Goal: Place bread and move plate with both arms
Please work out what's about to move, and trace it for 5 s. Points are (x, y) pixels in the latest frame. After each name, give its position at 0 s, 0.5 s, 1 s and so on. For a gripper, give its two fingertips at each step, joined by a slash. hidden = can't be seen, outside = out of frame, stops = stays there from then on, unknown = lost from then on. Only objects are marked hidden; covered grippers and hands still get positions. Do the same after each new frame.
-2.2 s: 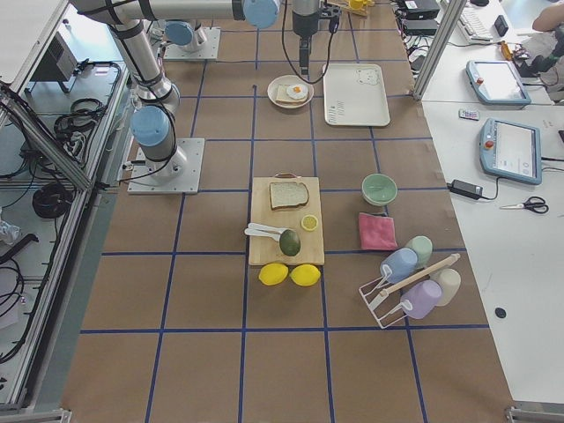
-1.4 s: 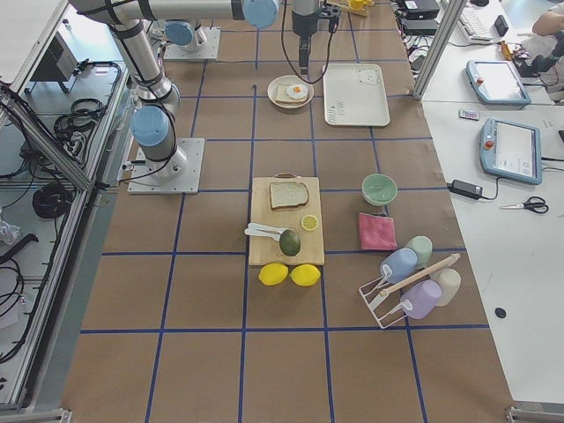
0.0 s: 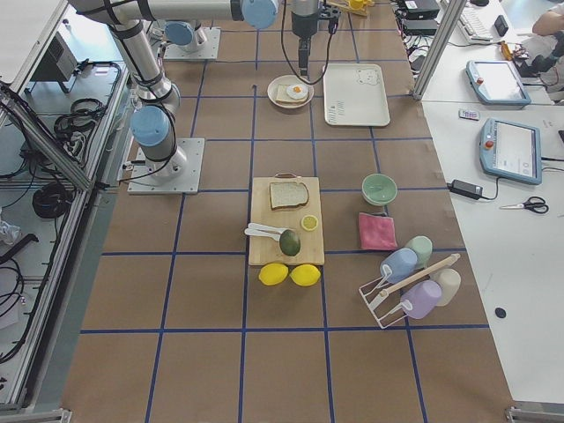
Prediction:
robot's right gripper: (307, 58)/(304, 76) (306, 57)/(304, 75) (306, 58)/(303, 75) (307, 58)/(304, 76) (311, 80)/(307, 97) (303, 127)/(295, 143) (296, 159)/(286, 171) (295, 174)/(288, 182) (299, 179)/(292, 188) (301, 182)/(294, 190) (300, 184)/(296, 189)

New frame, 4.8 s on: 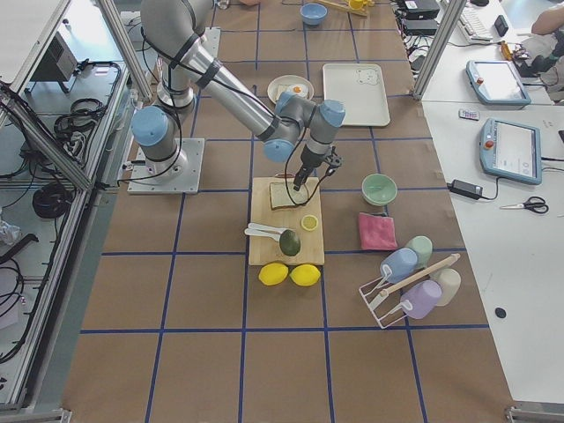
plain bread slice: (289, 195) (289, 194) (290, 193) (290, 187) (290, 168) (289, 148) (285, 118) (280, 94) (281, 87) (285, 86) (288, 87)
robot's right gripper: (301, 182)/(295, 190) (299, 185)/(297, 188) (300, 186)/(299, 186) (303, 180)/(302, 180) (302, 160)/(302, 161) (301, 128)/(301, 128) (297, 101)/(296, 101) (289, 79)/(289, 80) (291, 73)/(290, 73) (295, 74)/(294, 74) (300, 74)/(299, 74)

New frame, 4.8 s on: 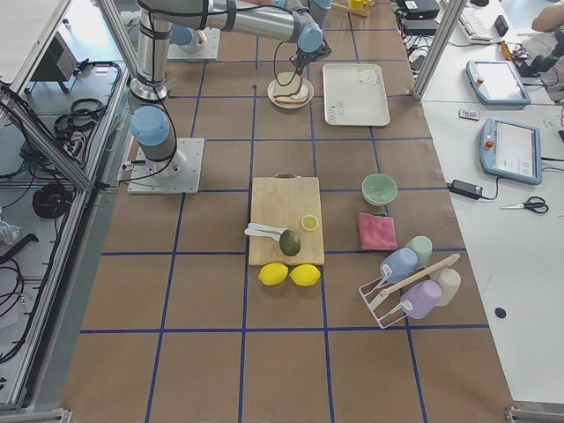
robot's left gripper: outside outside outside outside outside (301, 1)/(302, 12) (300, 22)/(300, 33) (298, 40)/(298, 51) (294, 58)/(294, 69) (292, 68)/(292, 78) (291, 75)/(291, 78)
robot's right gripper: (297, 73)/(297, 74) (302, 73)/(300, 74) (309, 69)/(301, 74) (316, 63)/(303, 73) (311, 64)/(299, 77) (301, 68)/(296, 83) (299, 65)/(296, 81) stops

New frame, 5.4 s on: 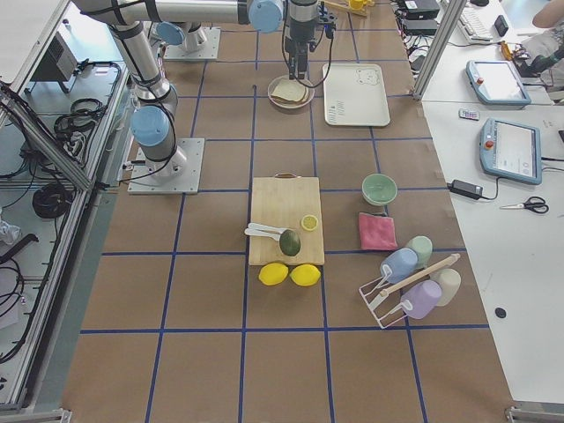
plain bread slice: (288, 90) (297, 86) (309, 83) (325, 83) (342, 85) (352, 85) stops
round cream plate: (290, 92) (299, 89) (311, 85) (327, 86) (344, 87) (354, 88) stops
robot's left gripper: (292, 77)/(292, 78) (294, 76)/(294, 76) (307, 70)/(307, 71) (329, 68)/(329, 68) (346, 72)/(346, 73) (350, 76)/(350, 77) (347, 65)/(351, 70) (333, 32)/(338, 38) outside/(311, 3) outside outside

